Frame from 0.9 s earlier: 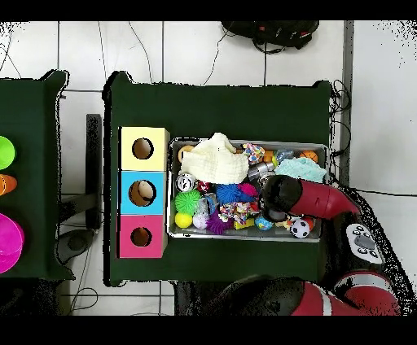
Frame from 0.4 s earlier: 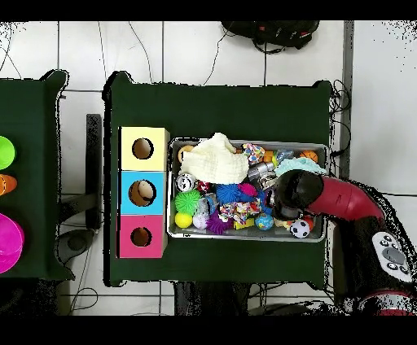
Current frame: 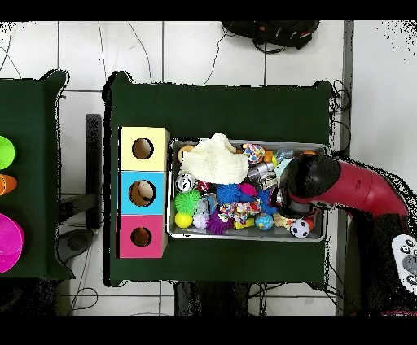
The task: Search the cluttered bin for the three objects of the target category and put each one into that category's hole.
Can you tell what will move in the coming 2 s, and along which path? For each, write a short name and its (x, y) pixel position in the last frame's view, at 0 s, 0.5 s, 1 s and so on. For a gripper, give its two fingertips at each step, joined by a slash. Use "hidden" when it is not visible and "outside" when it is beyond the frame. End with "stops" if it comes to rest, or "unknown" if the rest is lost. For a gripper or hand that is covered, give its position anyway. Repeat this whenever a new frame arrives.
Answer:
gripper: (279, 208)/(293, 211) (284, 201)/(298, 204) (296, 201)/(309, 205) (306, 202)/(319, 205) (301, 210)/(314, 213)

